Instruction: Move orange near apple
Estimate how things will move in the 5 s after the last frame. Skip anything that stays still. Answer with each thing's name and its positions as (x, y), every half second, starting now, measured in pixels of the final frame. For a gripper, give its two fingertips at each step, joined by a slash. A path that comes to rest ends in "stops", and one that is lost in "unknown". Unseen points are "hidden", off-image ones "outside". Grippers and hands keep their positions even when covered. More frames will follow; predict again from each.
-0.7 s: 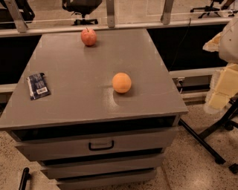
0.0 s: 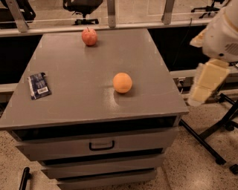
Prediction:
orange: (122, 83) (122, 83) (122, 83) (122, 83) (122, 83) (123, 80) (123, 80) (122, 80) (121, 67) (121, 45) (120, 34)
robot gripper: (192, 103)/(191, 43) (155, 92)/(158, 40) (132, 89)/(139, 45) (120, 90)/(128, 55) (113, 91)/(120, 65) (113, 88)/(117, 73) (113, 88)/(117, 73) (112, 87)/(116, 73) (111, 74)/(115, 60) (112, 52)/(115, 38) (110, 40)/(115, 26)

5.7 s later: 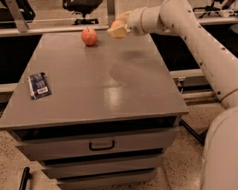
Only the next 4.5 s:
orange: (119, 30) (114, 31) (110, 33) (108, 32) (107, 34) (106, 37) (105, 37) (103, 38) (102, 41) (102, 41)
robot gripper: (108, 32)/(115, 20) (104, 33)/(111, 22) (100, 33)/(107, 23) (98, 32)/(105, 23) (98, 33)/(105, 25) (96, 36)/(103, 28) (95, 37)/(102, 29) (93, 38)/(101, 29) (88, 45)/(110, 24) (91, 43)/(115, 21)

